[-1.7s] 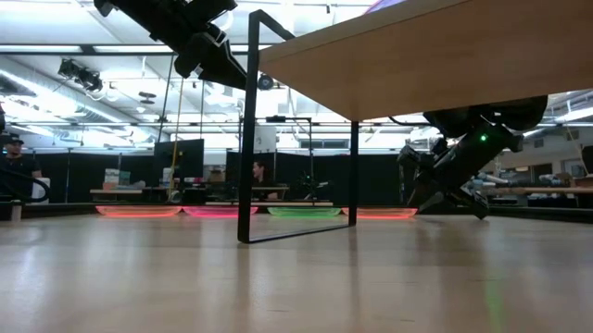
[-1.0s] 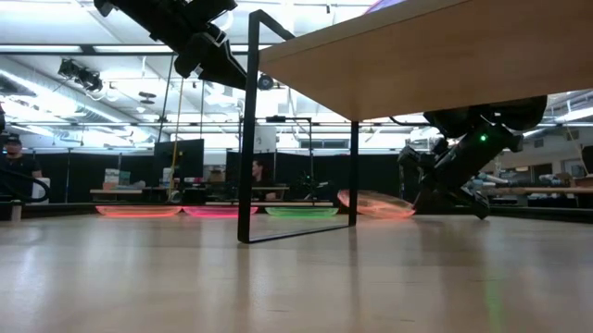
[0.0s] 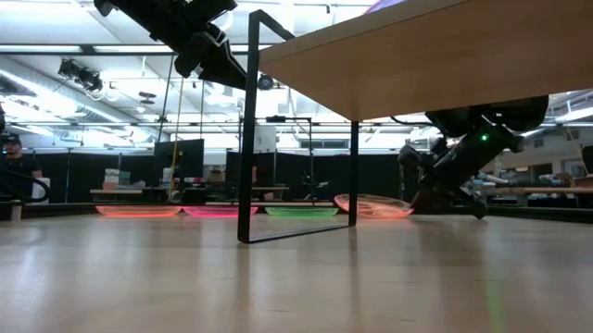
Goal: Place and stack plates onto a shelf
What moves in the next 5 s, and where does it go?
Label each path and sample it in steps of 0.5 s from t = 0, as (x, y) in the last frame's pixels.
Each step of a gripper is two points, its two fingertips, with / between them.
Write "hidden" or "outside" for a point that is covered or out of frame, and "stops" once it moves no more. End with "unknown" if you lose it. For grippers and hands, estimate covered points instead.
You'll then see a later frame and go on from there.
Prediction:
orange plastic plate: (374, 206) (366, 179) (360, 149) (362, 109) hidden hidden hidden hidden hidden hidden hidden
robot's right gripper: (409, 206)/(409, 206) (397, 189)/(397, 189) (392, 151)/(392, 151) (391, 118)/(391, 118) (383, 99)/(383, 99) (383, 69)/(383, 69) (390, 33)/(390, 34) outside outside outside outside

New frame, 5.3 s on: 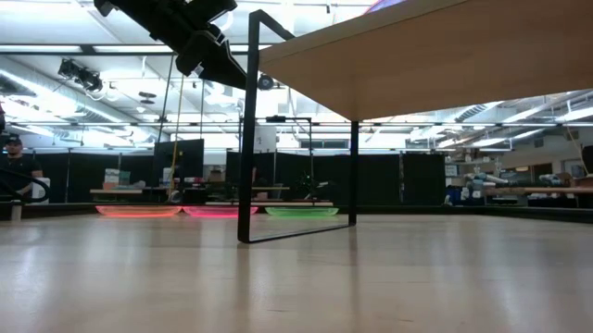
robot's left gripper: (252, 83)/(252, 86) (252, 83)/(252, 86) (252, 83)/(252, 86) (252, 83)/(252, 86) (252, 83)/(252, 86) (246, 86)/(248, 90) (204, 138)/(206, 140) (182, 158)/(186, 159) (155, 184)/(158, 186) (161, 193)/(164, 195) (144, 206)/(148, 209)
robot's right gripper: outside (446, 20)/(446, 20) (445, 23)/(445, 24) (441, 23)/(442, 30) (439, 17)/(441, 38) stops

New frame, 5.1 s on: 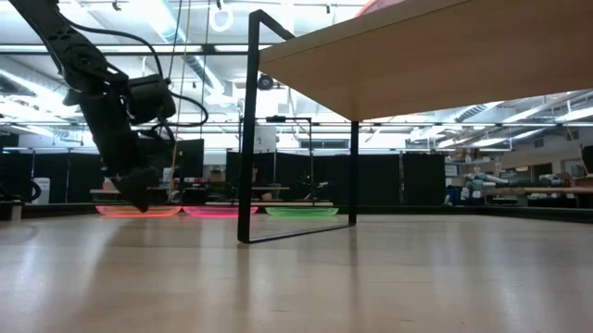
orange plastic plate: (139, 211) (139, 211) (139, 211) (141, 211) (142, 210) (138, 204) (161, 177) (202, 137) (243, 95) (252, 61) (266, 47)
robot's left gripper: (142, 205)/(146, 209) (141, 205)/(145, 209) (134, 206)/(139, 210) (133, 207)/(137, 210) (135, 208)/(136, 208) (140, 202)/(140, 202) (154, 174)/(154, 175) (199, 115)/(199, 115) (230, 70)/(230, 70) (229, 46)/(229, 46) (230, 38)/(230, 38)
robot's right gripper: (439, 17)/(441, 38) (439, 17)/(441, 38) (439, 17)/(441, 38) (439, 17)/(441, 38) (439, 17)/(441, 38) (439, 16)/(442, 37) (439, 16)/(442, 37) (437, 15)/(439, 36) (368, 5)/(372, 24) (343, 19)/(348, 33) (337, 21)/(341, 35)

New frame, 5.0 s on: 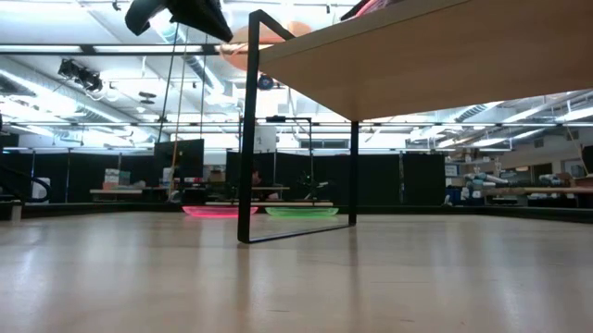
orange plastic plate: (266, 47) (271, 41) (272, 39) (274, 34) (277, 29) (297, 23) (317, 17) (368, 12) (397, 10) stops
robot's left gripper: (230, 38)/(230, 38) (234, 34)/(233, 34) (234, 34)/(233, 34) (234, 33)/(233, 34) (240, 27)/(235, 33) (253, 1)/(247, 11) outside stops
robot's right gripper: (337, 21)/(341, 35) (309, 27)/(312, 41) (309, 33)/(312, 42) (310, 38)/(311, 41) (310, 37)/(311, 39) (311, 40)/(311, 41) (330, 40)/(331, 41) outside/(402, 0) outside outside outside

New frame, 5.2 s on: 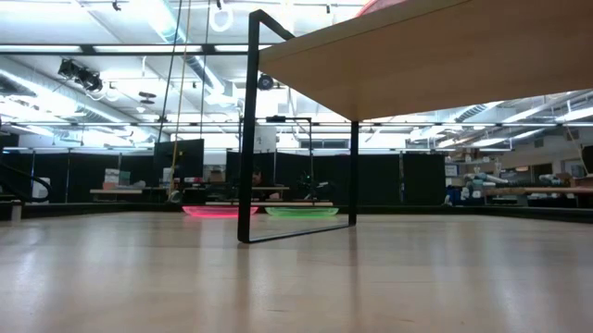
robot's left gripper: outside outside outside outside outside outside outside (250, 7)/(247, 12) (249, 46)/(248, 51) (235, 77)/(234, 80) (227, 89)/(228, 90)
robot's right gripper: outside outside outside outside outside outside outside outside outside outside (543, 29)/(544, 59)

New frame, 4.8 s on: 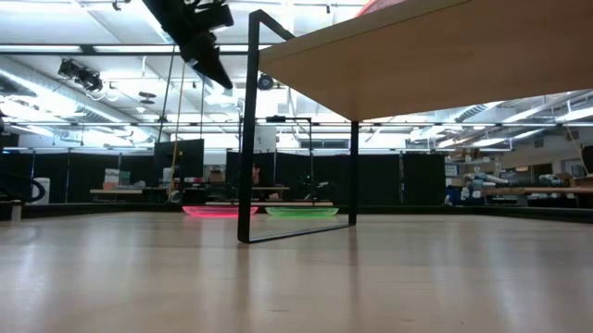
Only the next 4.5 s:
pink plastic plate: (220, 211) (220, 211) (220, 211) (220, 211) (220, 211) (219, 211) (218, 210) (230, 206) (226, 203) (244, 191)
robot's left gripper: (230, 86)/(230, 87) (226, 100)/(227, 101) (224, 149)/(225, 151) (228, 179)/(228, 180) (243, 189)/(244, 191) (241, 206)/(243, 209) (239, 211)/(240, 215) (239, 213)/(240, 214) (233, 209)/(233, 209) (251, 185)/(251, 185)
robot's right gripper: (574, 14)/(572, 48) (508, 49)/(512, 74) (464, 63)/(471, 83) (440, 59)/(449, 80) (432, 56)/(441, 77) stops

